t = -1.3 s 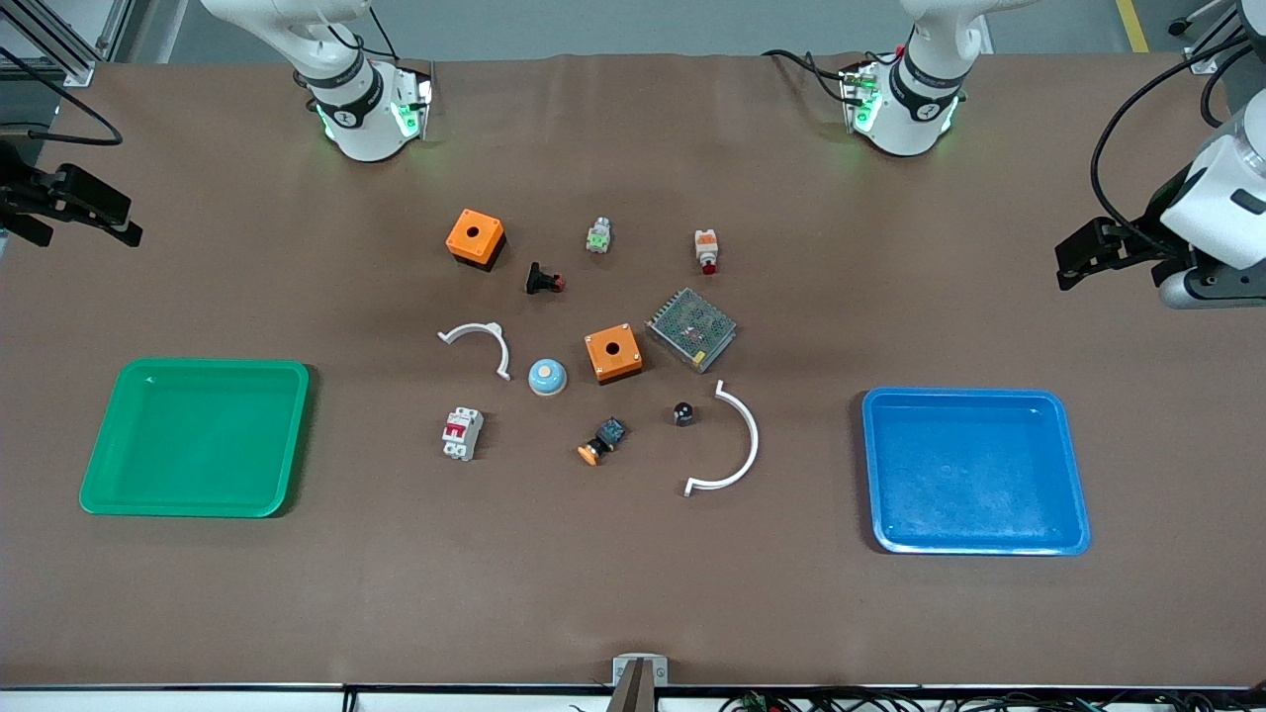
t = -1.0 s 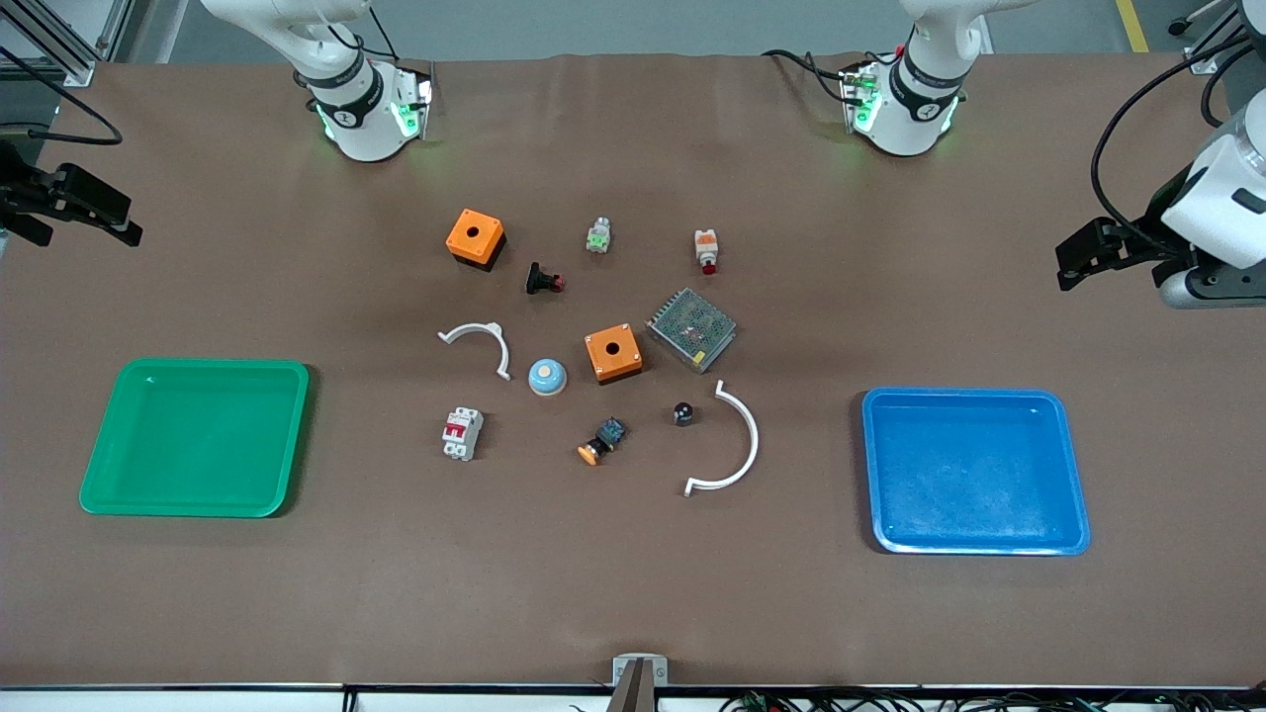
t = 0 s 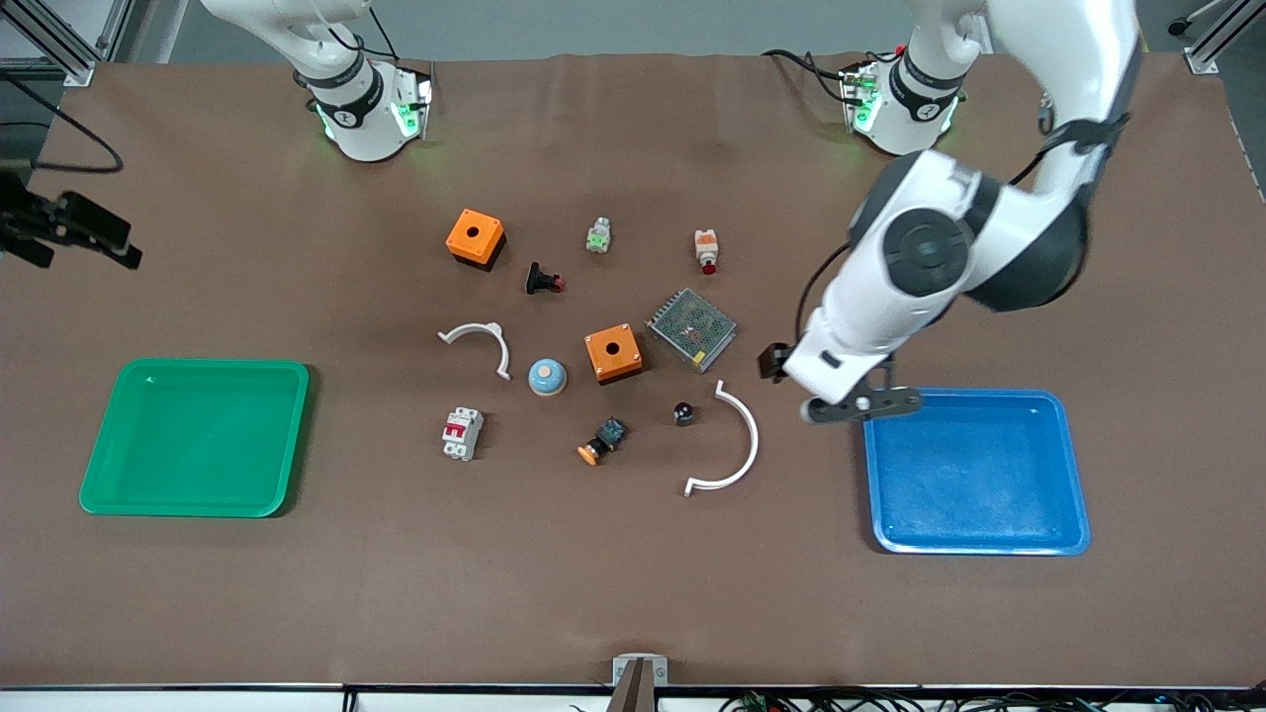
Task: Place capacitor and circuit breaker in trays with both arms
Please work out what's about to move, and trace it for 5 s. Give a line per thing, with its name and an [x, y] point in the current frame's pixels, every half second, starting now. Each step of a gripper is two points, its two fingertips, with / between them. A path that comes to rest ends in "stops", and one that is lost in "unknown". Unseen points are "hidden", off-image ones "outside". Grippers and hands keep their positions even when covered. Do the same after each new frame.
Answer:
small black capacitor: [683, 413] [683, 413] hidden hidden hidden hidden hidden [981, 473] [977, 474] stops
white circuit breaker with red switch: [461, 433] [461, 433] [461, 433] [461, 433] [461, 433] [461, 433] [404, 443] [339, 455] [266, 452] [197, 433] [190, 427]
robot's left gripper: [774, 378]/[837, 370] [699, 402]/[743, 389] [665, 406]/[701, 396] [669, 413]/[699, 404] [675, 414]/[692, 409] [697, 432]/[716, 425] [867, 455]/[888, 449] [986, 471]/[1007, 468] [966, 475]/[989, 473] [986, 482]/[1044, 476] [1097, 425]/[1180, 424]
robot's right gripper: [55, 264]/[136, 265] [90, 339]/[164, 341] [261, 381]/[325, 389] [387, 401]/[442, 408] [414, 421]/[466, 429] [435, 431]/[484, 437] [449, 436]/[470, 439] [369, 454]/[392, 457] [223, 459]/[246, 462] [183, 435]/[204, 436] [177, 428]/[197, 429]

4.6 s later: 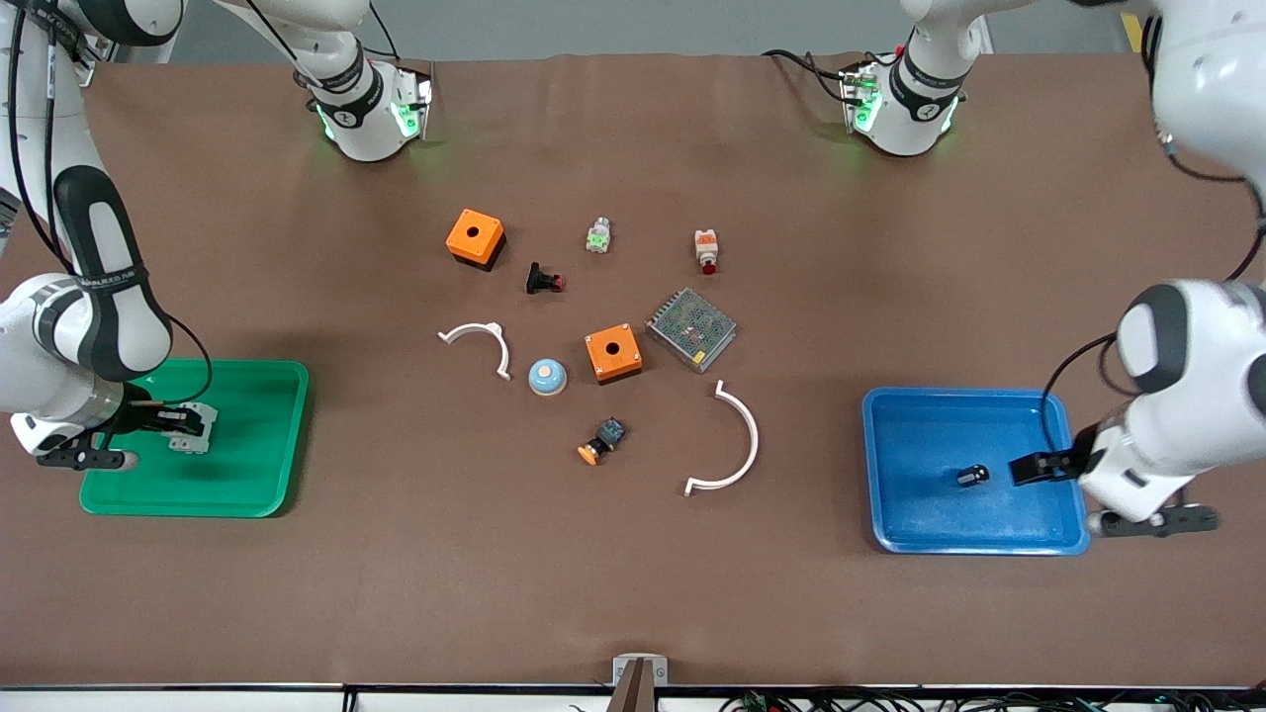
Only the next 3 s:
robot's left gripper: [1016, 479]/[1078, 474] [1117, 391]/[1204, 389] [1129, 274]/[1218, 271] [1107, 225]/[1195, 223] [1098, 232]/[1184, 230] [1083, 237]/[1168, 236] [1085, 234]/[1169, 232]
robot's right gripper: [177, 430]/[199, 430] [177, 429]/[199, 429] [145, 429]/[197, 429] [132, 426]/[190, 425] [140, 374]/[206, 373] [87, 329]/[160, 326] [62, 324]/[138, 321]

